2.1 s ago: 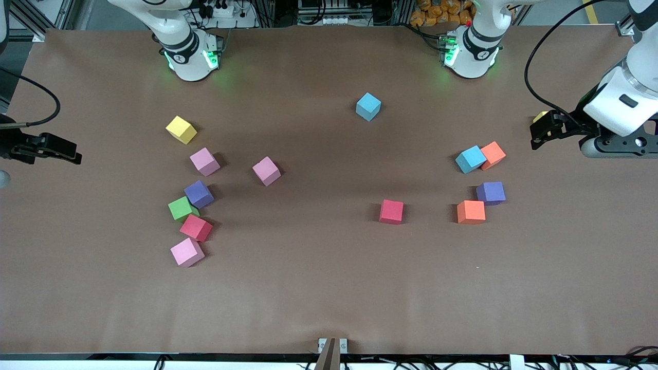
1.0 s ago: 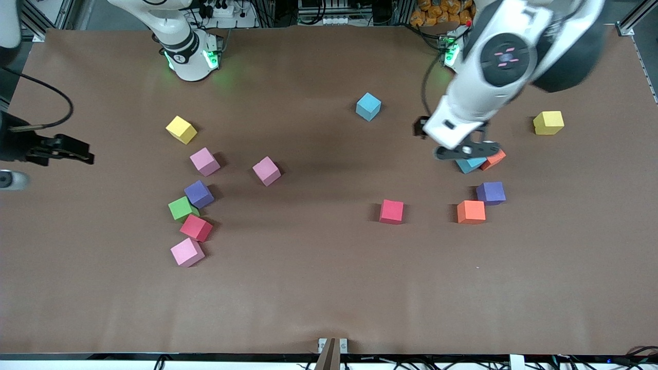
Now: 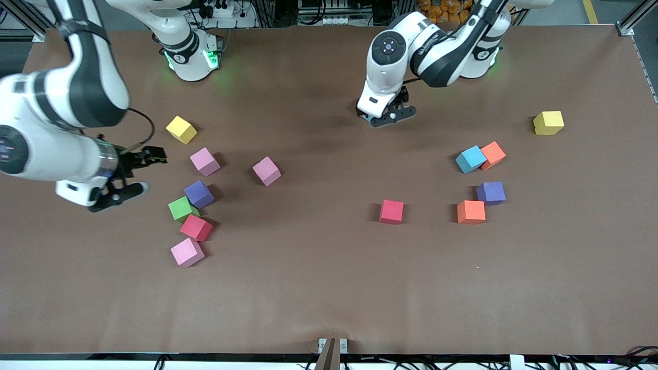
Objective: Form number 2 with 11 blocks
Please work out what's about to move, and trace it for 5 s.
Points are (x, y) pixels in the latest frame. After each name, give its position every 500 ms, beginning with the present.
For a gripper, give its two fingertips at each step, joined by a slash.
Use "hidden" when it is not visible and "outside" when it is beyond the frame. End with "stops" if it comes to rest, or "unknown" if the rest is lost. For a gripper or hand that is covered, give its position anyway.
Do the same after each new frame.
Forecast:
light blue cube: (368, 107) (368, 107) (368, 107) (368, 107) (366, 107) (363, 109) (359, 110) (348, 107) (336, 105) (330, 103) (331, 102)
pink cube: (205, 161) (205, 161) (205, 161) (205, 161) (208, 162) (214, 163) (221, 164) stops
robot's left gripper: (367, 115)/(394, 107) (365, 113)/(388, 100) (361, 112)/(381, 97) (358, 111)/(377, 96) (358, 110)/(376, 96) (360, 109)/(373, 99) (354, 109)/(365, 102) (332, 98)/(346, 95) (329, 92)/(344, 92) (322, 96)/(336, 97) (324, 97)/(339, 98)
robot's right gripper: (132, 173)/(163, 160) (165, 176)/(192, 163) (180, 173)/(204, 159) (193, 168)/(216, 154) (197, 167)/(218, 153) (203, 165)/(216, 157) (212, 168)/(224, 157) (218, 168)/(229, 156) stops

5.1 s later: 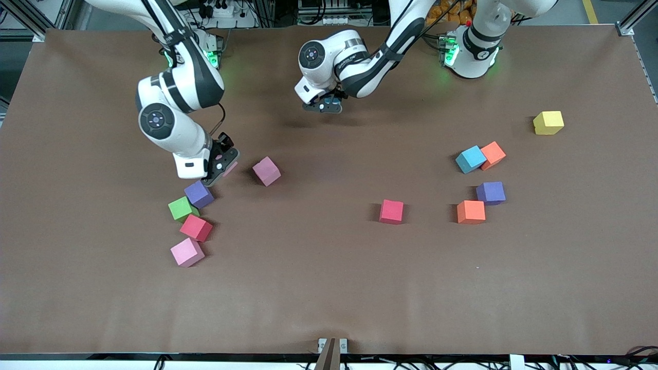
pink cube: (225, 163) (226, 162) (245, 153) (273, 141) (294, 124) (306, 110) (310, 105) stops
robot's left gripper: (323, 97)/(339, 98) (315, 100)/(340, 99) (325, 107)/(352, 104) (360, 142)/(389, 136) (380, 177)/(410, 174) (392, 205)/(421, 204) (379, 208)/(408, 214) (382, 211)/(409, 219) (381, 211)/(408, 217) (377, 211)/(404, 214) (381, 212)/(398, 213)
robot's right gripper: (215, 168)/(227, 155) (214, 167)/(226, 154) (236, 158)/(246, 143) (264, 146)/(271, 131) (291, 130)/(294, 115) (305, 117)/(306, 103) (309, 112)/(311, 98) (312, 110)/(314, 96) (312, 110)/(314, 97) (312, 113)/(315, 92) (308, 113)/(311, 91)

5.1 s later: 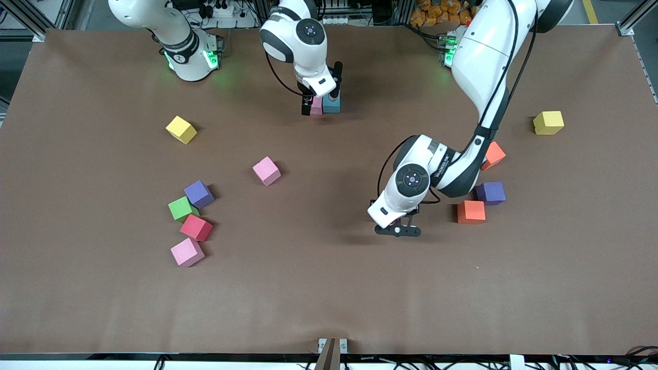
red cube: (395, 214) (399, 199) (398, 168) (383, 140) (371, 126) (364, 117) (360, 110) (357, 104) (354, 101) stops
pink cube: (266, 171) (266, 171) (266, 171) (266, 171) (266, 171) (267, 172) (267, 173) (266, 174) (261, 178) (252, 183) (252, 185)
robot's left gripper: (381, 212)/(398, 213) (386, 198)/(402, 202) (396, 166)/(411, 174) (377, 130)/(387, 141) (363, 118)/(370, 129) (360, 109)/(364, 120) (357, 101)/(360, 113) (355, 97)/(357, 109) (351, 93)/(353, 105) stops
robot's right gripper: (307, 113)/(311, 90) (287, 126)/(296, 102) (254, 156)/(270, 133) (243, 187)/(263, 166) (250, 183)/(270, 164) (256, 180)/(276, 162) (255, 181)/(274, 164) (259, 179)/(272, 168) (253, 182)/(266, 172) (242, 187)/(256, 178) (242, 188)/(257, 179)

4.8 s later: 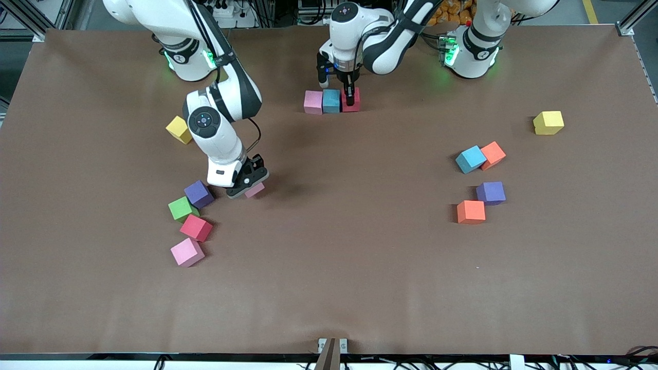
pink cube: (251, 184) (254, 184) (257, 182) (271, 176) (285, 166) (301, 153) (327, 138) (341, 133) (345, 128) (347, 124) (348, 120)
robot's left gripper: (348, 92)/(349, 104) (346, 88)/(347, 105) (344, 86)/(346, 106) (346, 95)/(351, 115) (352, 87)/(358, 107) (389, 100)/(408, 118) (430, 133)/(458, 147) (443, 163)/(473, 174) (460, 190)/(490, 196) (467, 207)/(498, 210) (465, 213)/(494, 214)
robot's right gripper: (242, 187)/(257, 178) (243, 188)/(259, 180) (248, 184)/(264, 177) (260, 176)/(277, 172) (276, 165)/(294, 163) (290, 153)/(307, 153) (318, 136)/(335, 137) (334, 131)/(350, 132) (338, 127)/(354, 128) (339, 124)/(355, 124) (341, 120)/(356, 120)

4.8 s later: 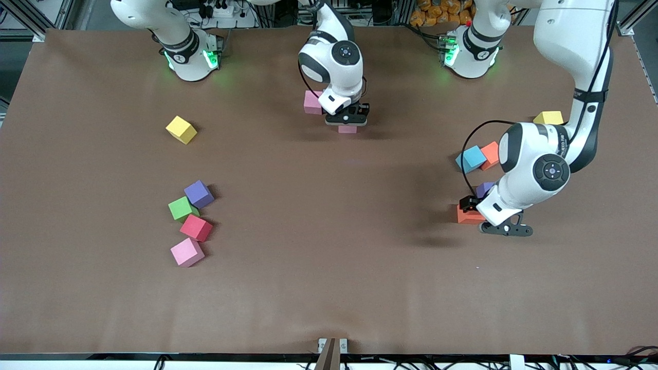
orange cube: (471, 212) (471, 212) (471, 212) (472, 212) (466, 214) (442, 204) (403, 185) (371, 162) (355, 147) (350, 139) (350, 135)
robot's left gripper: (465, 211)/(495, 213) (464, 214)/(493, 215) (462, 213)/(490, 215) (463, 214)/(484, 215) (458, 216)/(476, 218) (434, 205)/(452, 206) (397, 186)/(414, 185) (359, 158)/(376, 157) (342, 147)/(359, 146) (341, 141)/(357, 141) (341, 137)/(357, 137)
robot's right gripper: (340, 121)/(356, 122) (341, 119)/(357, 119) (341, 118)/(357, 118) (336, 116)/(360, 118) (337, 122)/(362, 124) (316, 139)/(343, 140) (263, 171)/(293, 170) (220, 192)/(250, 185) (185, 199)/(214, 188) (184, 193)/(210, 183) (184, 191)/(209, 181)

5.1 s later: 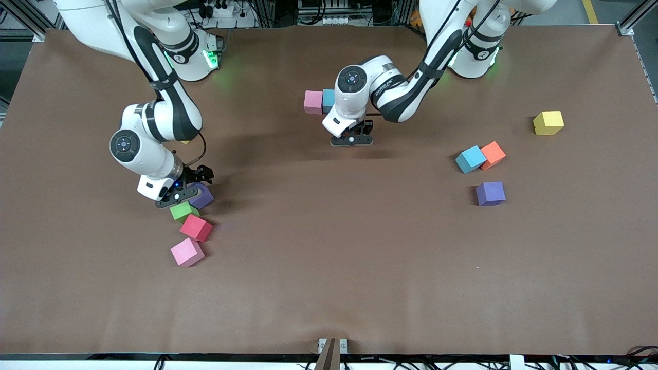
purple cube: (198, 194) (200, 195) (201, 196) (206, 198) (217, 200) (228, 203) (243, 208) (247, 211) stops
robot's left gripper: (341, 136)/(357, 136) (340, 134)/(355, 133) (341, 134)/(357, 134) (340, 134)/(358, 133) (331, 135)/(357, 133) (331, 137)/(358, 133) (357, 159)/(385, 152) (401, 167)/(431, 161) (431, 172)/(462, 170) (463, 179)/(494, 180) (480, 184)/(510, 188)
robot's right gripper: (184, 191)/(209, 181) (183, 193)/(209, 184) (184, 195)/(209, 187) (186, 202)/(211, 194) (204, 200)/(228, 195) (215, 197)/(239, 193) (232, 207)/(243, 205) (231, 211)/(247, 208) (232, 210)/(256, 206) (234, 209)/(260, 205) (230, 212)/(258, 210)

